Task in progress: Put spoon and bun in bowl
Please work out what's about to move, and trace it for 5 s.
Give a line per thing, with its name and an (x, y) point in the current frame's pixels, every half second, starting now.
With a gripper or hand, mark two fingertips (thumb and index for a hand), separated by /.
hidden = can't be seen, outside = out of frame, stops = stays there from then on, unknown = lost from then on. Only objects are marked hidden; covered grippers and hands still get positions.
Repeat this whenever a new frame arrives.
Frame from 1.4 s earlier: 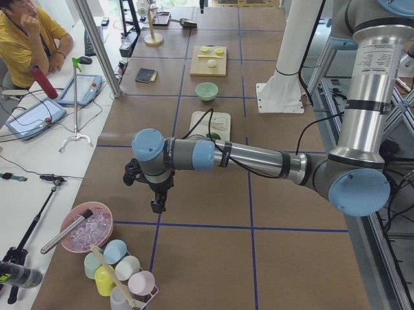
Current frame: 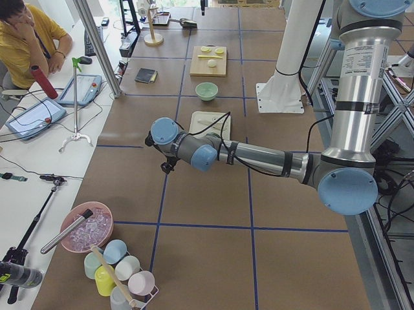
white spoon: (212, 123) (212, 123) (212, 123) (212, 123) (212, 123) (211, 123) (211, 119) (211, 115) (202, 96) (197, 85) (199, 88)
robot's left gripper: (172, 169)/(185, 153) (175, 138)/(185, 125) (183, 120)/(192, 108) (195, 125)/(203, 116) (200, 125)/(207, 117) (204, 126)/(209, 119) (206, 125)/(208, 123) (204, 115)/(205, 113) (200, 90)/(201, 88) (193, 86)/(194, 84) (196, 89)/(196, 86)
robot's right gripper: (204, 17)/(205, 12) (205, 17)/(205, 13) (205, 19)/(205, 15) (206, 22)/(206, 17) (207, 23)/(206, 19) (207, 24)/(206, 19) (207, 24)/(207, 20) (207, 25)/(206, 20) (206, 29)/(205, 25) (205, 33)/(205, 29) (206, 34)/(206, 30)

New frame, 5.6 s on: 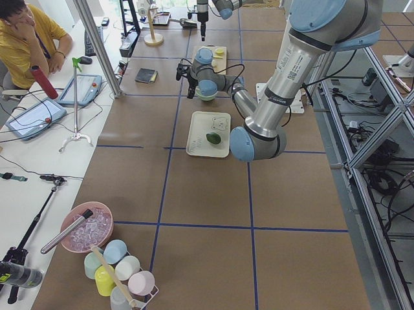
robot's left gripper: (189, 98)/(191, 86) (184, 100)/(187, 88) (184, 99)/(187, 87) (184, 100)/(187, 88) (184, 100)/(187, 88) (183, 97)/(187, 85) (185, 97)/(189, 84) (183, 99)/(186, 86) (182, 101)/(186, 88) (175, 121)/(183, 108) (157, 161)/(171, 148)
robot's right gripper: (204, 43)/(205, 39) (207, 59)/(208, 54) (212, 65)/(212, 60) (213, 67)/(213, 61) (213, 66)/(213, 64) (210, 68)/(211, 66) (208, 78)/(209, 76) (206, 88)/(208, 85) (206, 86)/(210, 80) (203, 60)/(205, 54) (200, 31)/(202, 25)

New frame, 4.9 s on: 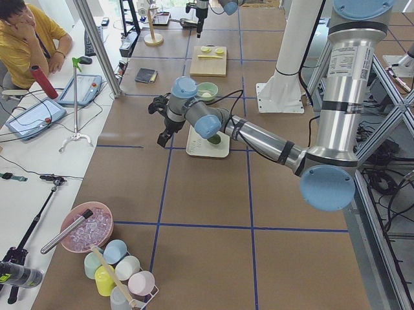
human hand on the left: (18, 26)/(8, 22) (18, 25)/(9, 22) (18, 25)/(9, 22) (18, 26)/(9, 22) (18, 26)/(9, 23) (18, 26)/(9, 23) (18, 26)/(9, 23) (18, 26)/(9, 23) (18, 26)/(9, 23) (28, 27)/(23, 27) (41, 30)/(43, 33)
robot's left gripper: (163, 146)/(175, 134) (146, 199)/(162, 182) (153, 210)/(166, 189) (170, 216)/(178, 194) (174, 217)/(182, 196) (172, 211)/(181, 190) (179, 218)/(186, 196) (179, 214)/(186, 192) (176, 213)/(184, 191) (176, 214)/(184, 193) (174, 223)/(181, 200)
robot's right gripper: (200, 39)/(202, 33) (204, 17)/(204, 11) (207, 8)/(206, 3) (204, 5)/outside (204, 8)/(202, 2) (204, 10)/(203, 4) stops

